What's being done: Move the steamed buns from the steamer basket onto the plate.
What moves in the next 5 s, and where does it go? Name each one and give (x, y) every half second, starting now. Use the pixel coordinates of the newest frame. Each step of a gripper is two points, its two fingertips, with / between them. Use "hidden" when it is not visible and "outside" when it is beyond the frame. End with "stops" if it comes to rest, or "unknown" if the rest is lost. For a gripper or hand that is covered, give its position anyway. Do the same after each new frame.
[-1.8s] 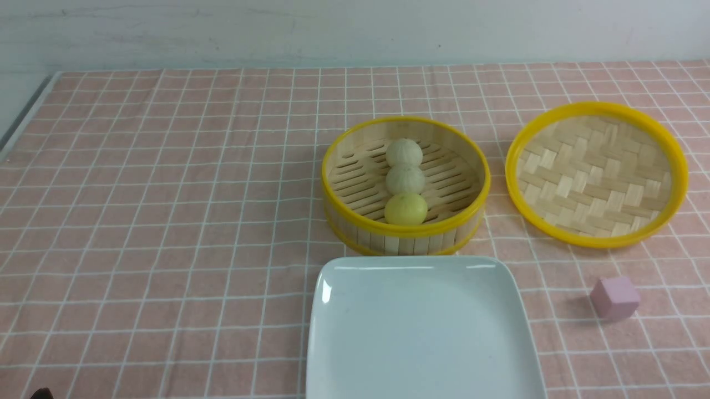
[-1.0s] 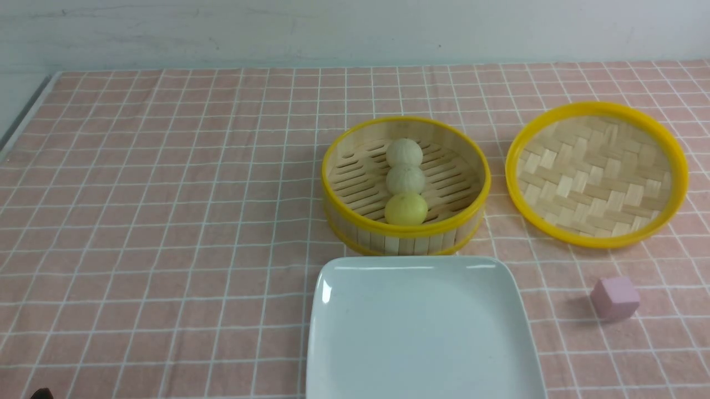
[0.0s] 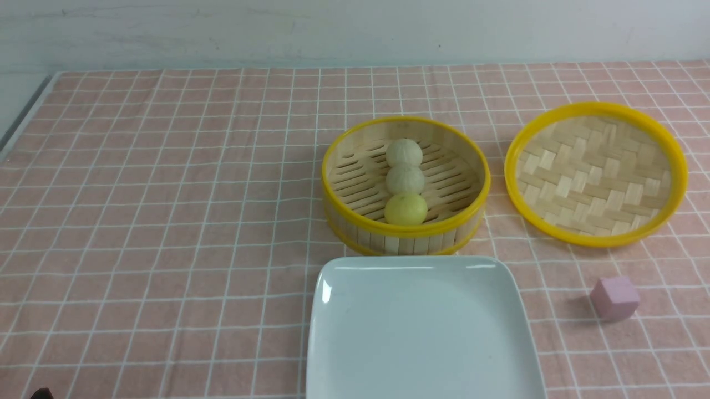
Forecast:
yellow steamed bun: (406, 211) (406, 211) (406, 211) (406, 211) (406, 211) (406, 211) (406, 211) (406, 211) (406, 211) (403, 211) (414, 156)
robot's left gripper: outside outside/(46, 388) outside/(20, 329) outside/(4, 324) (70, 297)/(115, 309) (87, 218)/(136, 230) (122, 195)/(165, 202) (115, 168)/(157, 173) stops
robot's right gripper: outside outside outside outside (641, 148)/(664, 121) (527, 112)/(541, 89) (432, 158)/(444, 140) (394, 190)/(409, 168) (405, 199)/(420, 176) (400, 220)/(416, 200) (397, 171)/(397, 171)

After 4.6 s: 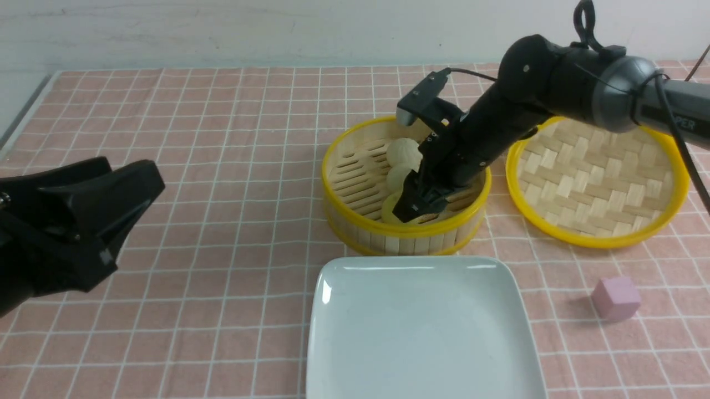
yellow steamed bun: (403, 211) (417, 142) (446, 158) (478, 252) (479, 272) (480, 292) (480, 300) stops
white steamed bun: (405, 181) (405, 181) (405, 181) (405, 181) (405, 181) (405, 181) (405, 181) (405, 181) (405, 181) (409, 159) (432, 129)
robot's right gripper: (398, 216)/(411, 199) (398, 145)/(398, 145) (446, 110)/(447, 109) (471, 276)/(472, 276) (470, 288)/(471, 287) (459, 276)/(479, 249) (431, 140)/(451, 122) (398, 176)/(417, 161) (394, 173)/(413, 158) (401, 177)/(405, 174) (426, 69)/(427, 67)

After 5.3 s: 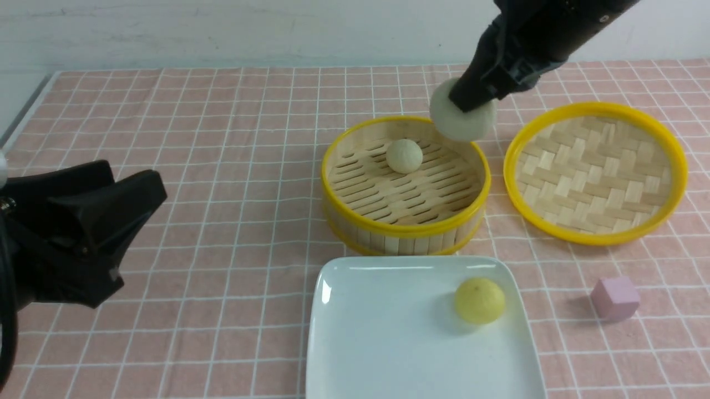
white steamed bun: (463, 110) (471, 240) (450, 283) (435, 303) (436, 311) stops
robot's left gripper: (114, 171)/(159, 182) (114, 171)/(159, 182) (114, 172)/(159, 182) (114, 172)/(159, 182) (126, 177)/(170, 190) (197, 121)/(230, 132) (245, 120)/(271, 130) (319, 120)/(346, 132) (382, 126)/(406, 139) (381, 136)/(403, 152) (390, 129)/(413, 145)
robot's right gripper: (459, 100)/(460, 99) (467, 234)/(468, 233) (432, 285)/(432, 284) (426, 295)/(429, 288) (404, 268)/(417, 240) (459, 161)/(472, 111) (544, 125)/(562, 57) (556, 160)/(572, 97) (568, 192)/(577, 128) stops

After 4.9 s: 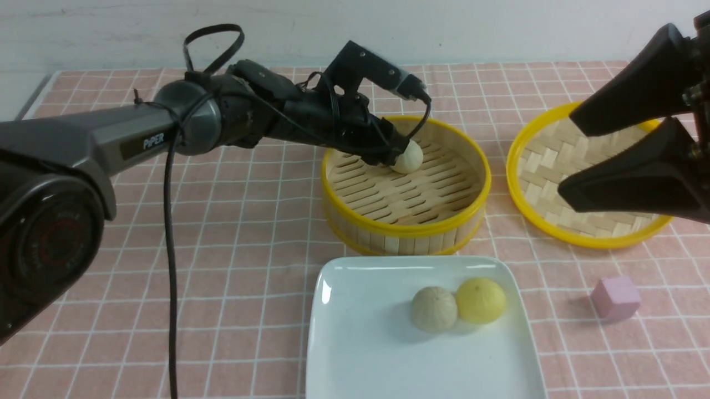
white steamed bun: (404, 155) (402, 153) (403, 148) (402, 131) (361, 65) (314, 158) (344, 292) (372, 318) (371, 315) (375, 329) (378, 342)
robot's left gripper: (385, 128)/(408, 144) (402, 146)/(424, 164) (400, 149)/(415, 161) (409, 130)/(411, 131) (347, 42)/(348, 43) (303, 145)/(305, 146) (352, 282)/(354, 283) (374, 307)/(376, 308) (357, 278)/(381, 298) (288, 191)/(332, 218) (174, 46)/(240, 66)
robot's right gripper: (567, 194)/(576, 130) (567, 194)/(576, 130) (566, 194)/(575, 130) (566, 191)/(574, 132) (566, 187)/(573, 132) (565, 186)/(573, 130) (562, 185)/(570, 130) (564, 195)/(570, 139) (565, 197)/(570, 141) (553, 159)/(566, 105) outside

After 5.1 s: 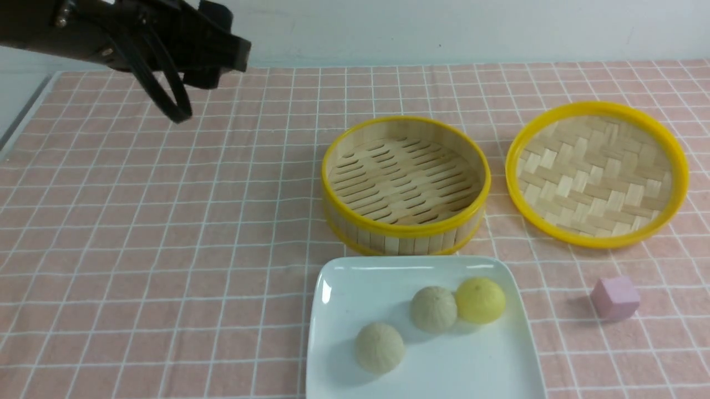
robot's left gripper: (162, 35)/(231, 56) outside/(248, 2) outside/(249, 1) outside outside outside outside outside outside outside outside/(217, 8)
robot's right gripper: outside outside outside (708, 343)/outside (703, 366)/outside (701, 378)/outside outside outside outside stops

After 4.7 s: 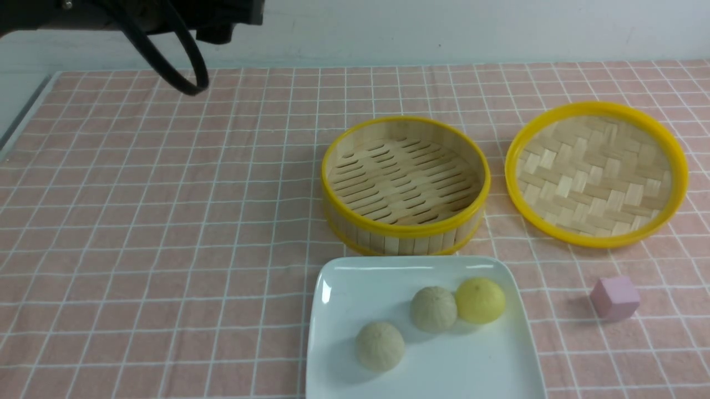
robot's left gripper: outside/(244, 2) (90, 16)/(156, 33) outside outside outside/(14, 394) outside/(22, 396) outside/(21, 397) outside stops

